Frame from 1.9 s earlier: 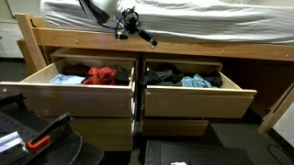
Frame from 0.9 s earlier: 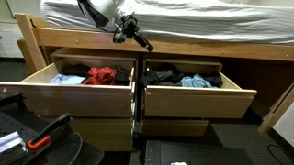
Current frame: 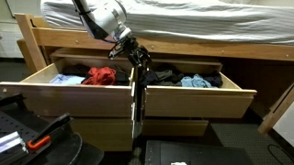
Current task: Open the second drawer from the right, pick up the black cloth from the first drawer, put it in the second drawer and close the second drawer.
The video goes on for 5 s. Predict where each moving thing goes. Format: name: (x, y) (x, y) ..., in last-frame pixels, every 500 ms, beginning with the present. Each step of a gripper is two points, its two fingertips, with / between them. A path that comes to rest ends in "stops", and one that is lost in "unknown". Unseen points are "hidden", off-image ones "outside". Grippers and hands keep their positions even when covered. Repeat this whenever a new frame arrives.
gripper: (144, 69)/(150, 62) (146, 63)/(152, 55) (163, 56)/(173, 45) (160, 70)/(170, 59) (158, 66)/(169, 56) (152, 68)/(165, 60) (141, 67)/(154, 61) (141, 73)/(155, 69) (141, 76)/(155, 73) (147, 80)/(157, 79) (153, 82)/(155, 81)

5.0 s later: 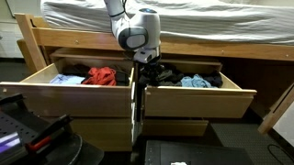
black cloth: (149, 79) (157, 77) (166, 75) (171, 77) (176, 78) (180, 80) stops
gripper: (153, 82)/(155, 81) (162, 69)/(163, 69) (170, 60)/(170, 60) (178, 45)/(179, 44) (192, 40)/(192, 39) (190, 43)/(193, 38) (196, 45)/(204, 35) (168, 63)/(181, 51) (146, 86)/(163, 76) (145, 87)/(163, 76) (167, 81)/(187, 68)

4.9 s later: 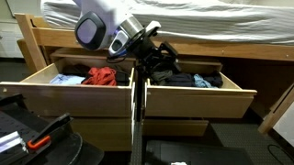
black cloth: (180, 80) (180, 80) (180, 80) (180, 80) (180, 80) (180, 80) (178, 78) (176, 75) (176, 74) hidden hidden
wooden drawer: (195, 92) (195, 92) (195, 92) (195, 92) (195, 92) (195, 92) (193, 89) (191, 87) (190, 86) (189, 84) (186, 82)
gripper: (161, 82)/(179, 70) (216, 66)/(246, 52) (236, 57)/(268, 50) (217, 95)/(241, 103) (206, 101)/(227, 110) (183, 103)/(198, 110) (181, 101)/(196, 106) (172, 92)/(185, 96) (168, 90)/(181, 93) (165, 88)/(177, 92) (146, 83)/(158, 85)

